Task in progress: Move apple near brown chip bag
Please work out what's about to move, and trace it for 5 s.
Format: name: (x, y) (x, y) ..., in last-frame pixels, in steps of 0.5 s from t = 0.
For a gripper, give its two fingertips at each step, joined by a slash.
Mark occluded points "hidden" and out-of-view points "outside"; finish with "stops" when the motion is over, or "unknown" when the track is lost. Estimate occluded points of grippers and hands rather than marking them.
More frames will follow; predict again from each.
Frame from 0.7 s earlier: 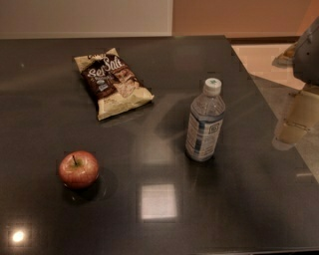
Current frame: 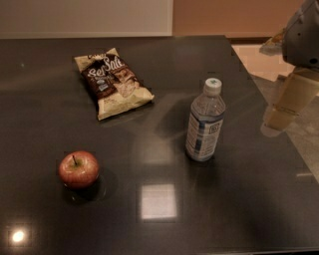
red apple: (79, 170) (79, 170) (79, 170) (79, 170) (79, 170) (79, 170) (79, 170) (81, 165) (86, 151) (99, 129) (117, 116)
robot gripper: (268, 133)/(262, 50) (228, 122)/(220, 42) (190, 132)/(182, 53) (157, 157)/(150, 78) (129, 183)/(124, 103) (104, 202)/(101, 122) (86, 214)/(84, 137) (83, 199)/(83, 146) (87, 172)/(87, 140) (97, 149)/(98, 119) (113, 135)/(114, 107)

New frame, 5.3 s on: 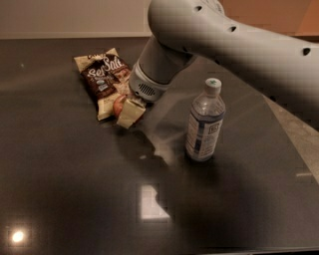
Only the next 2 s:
red apple: (129, 108) (135, 109) (139, 108) (141, 106) (145, 105)
robot gripper: (123, 126)/(125, 99) (129, 126)/(131, 99) (133, 124)/(136, 98) (135, 126)/(138, 92) (138, 130)/(141, 83)

